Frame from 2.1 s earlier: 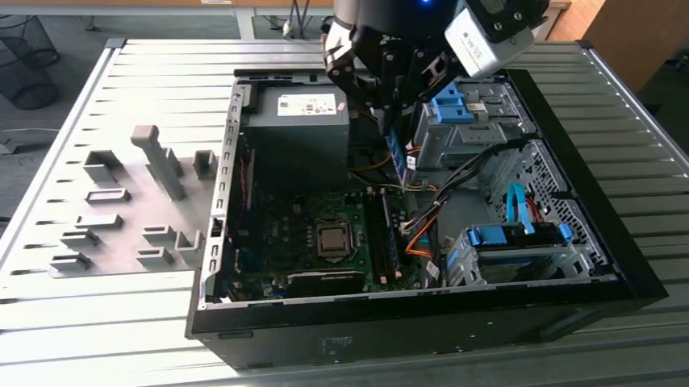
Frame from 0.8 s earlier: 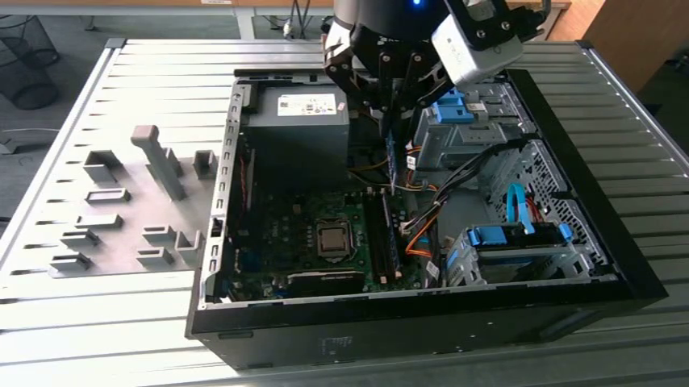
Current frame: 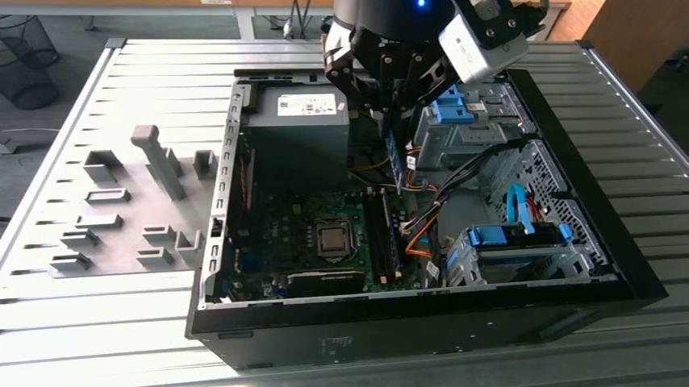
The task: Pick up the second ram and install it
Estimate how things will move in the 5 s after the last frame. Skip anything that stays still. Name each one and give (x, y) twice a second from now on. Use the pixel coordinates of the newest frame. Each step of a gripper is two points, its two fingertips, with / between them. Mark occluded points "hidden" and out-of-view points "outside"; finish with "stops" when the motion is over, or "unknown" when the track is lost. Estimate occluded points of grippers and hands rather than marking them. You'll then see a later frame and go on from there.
blue RAM stick: (393, 154) (393, 155) (392, 156) (392, 157) (392, 158) (391, 160) (391, 161) (391, 163) stops

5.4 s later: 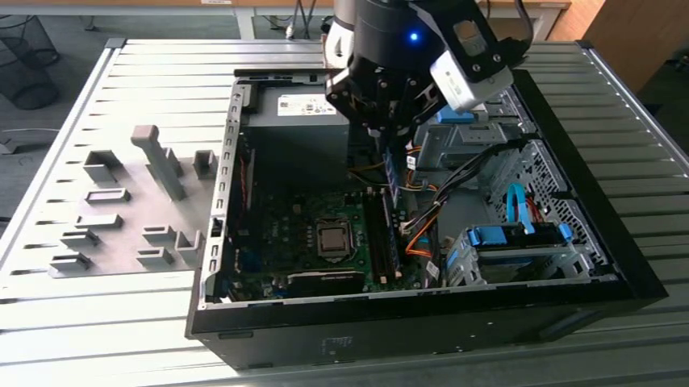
blue RAM stick: (390, 169) (389, 171) (389, 172) (389, 172) (389, 172) (389, 173) (389, 173) (389, 174) (389, 174) (388, 177) (386, 183)

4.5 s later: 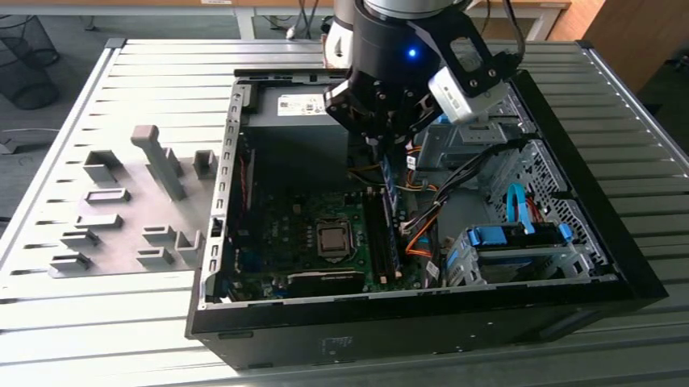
blue RAM stick: (388, 177) (386, 183) (384, 189) (383, 194) (382, 199) (381, 204) (380, 208) (378, 212) (377, 216) (376, 220) (375, 223)
gripper: (383, 162)/(379, 163) (381, 168)/(378, 168) (380, 172)/(377, 173) (378, 176)/(375, 176) (377, 182)/(374, 182) (377, 188)/(374, 188) (376, 193)/(373, 193) (375, 197)/(372, 197) (375, 202)/(372, 202) (374, 205)/(371, 206) (374, 209)/(371, 209)

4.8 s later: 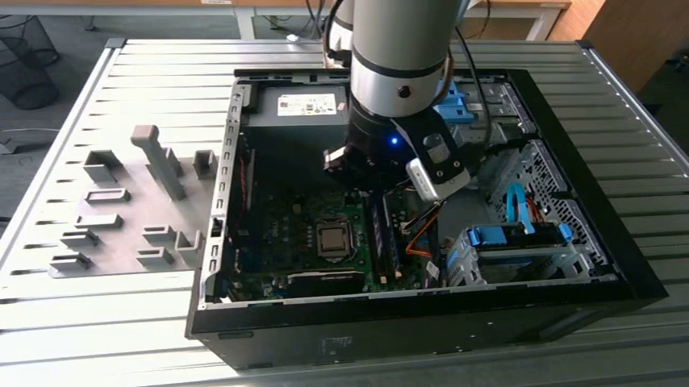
blue RAM stick: (376, 221) (375, 225) (375, 228) (375, 229) (376, 230) (377, 233) stops
gripper: (374, 208)/(371, 208) (373, 211)/(371, 211) (373, 215)/(370, 215) (373, 216)/(370, 216) (374, 217)/(371, 217) (375, 220)/(372, 220) (374, 223)/(372, 223) stops

